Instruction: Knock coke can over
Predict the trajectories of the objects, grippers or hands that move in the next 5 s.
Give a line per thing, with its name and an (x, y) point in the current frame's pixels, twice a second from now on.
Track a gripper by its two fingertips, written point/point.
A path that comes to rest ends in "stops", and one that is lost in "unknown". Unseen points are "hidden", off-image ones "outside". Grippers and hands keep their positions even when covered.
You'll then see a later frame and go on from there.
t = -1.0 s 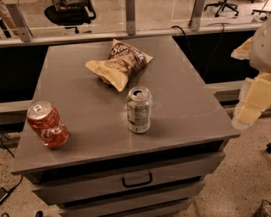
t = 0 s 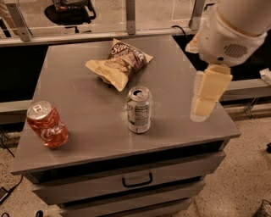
robot gripper: (197, 118)/(188, 49) (138, 127)/(128, 54) (78, 136)/(69, 59) (81, 134)/(72, 61) (84, 131)/(74, 64) (84, 134)/(72, 73) (85, 138)/(70, 83) (75, 141)/(61, 87) (66, 145)/(52, 92) (64, 149)/(49, 99) (62, 150)/(48, 105)

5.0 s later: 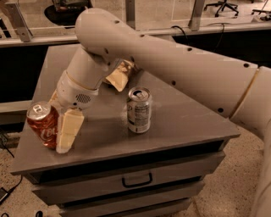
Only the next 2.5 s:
red coke can: (48, 125) (47, 124) (45, 122) (51, 121) (70, 121) (73, 119)
robot gripper: (62, 150)/(48, 105) (56, 142)/(49, 117) (57, 138)/(51, 116) (63, 132)/(58, 111) (77, 122)/(74, 101) (79, 117)/(75, 98)

